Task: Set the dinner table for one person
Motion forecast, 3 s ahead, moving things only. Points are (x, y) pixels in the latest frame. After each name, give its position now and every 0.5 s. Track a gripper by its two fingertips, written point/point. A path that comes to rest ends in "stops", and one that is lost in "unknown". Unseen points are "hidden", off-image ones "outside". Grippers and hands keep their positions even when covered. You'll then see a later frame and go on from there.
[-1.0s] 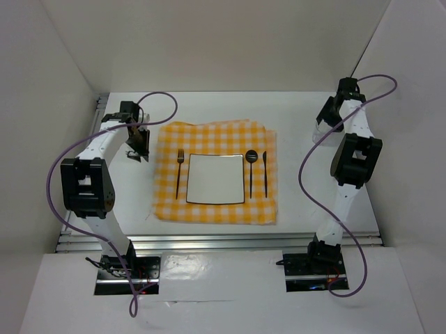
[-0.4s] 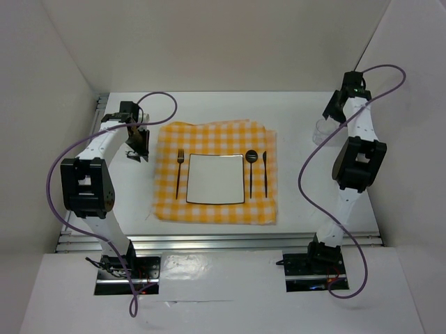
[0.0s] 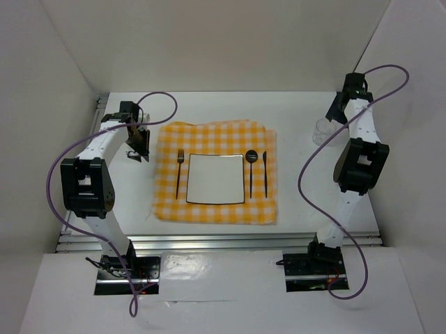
clear drinking glass: (323, 132) (321, 132) (284, 121) (267, 126) (257, 130) stops
robot's left gripper: (142, 160)/(148, 160) (141, 160)/(148, 160) (141, 160)/(148, 160) (141, 160)/(148, 160) (141, 161)/(148, 161) (139, 160)/(145, 160) (117, 155)/(123, 156)
robot's right gripper: (332, 121)/(345, 127) (334, 133)/(334, 133) (301, 120)/(301, 120) (264, 129)/(264, 129) (267, 128)/(267, 128) (276, 111)/(296, 116) (293, 148)/(314, 158)

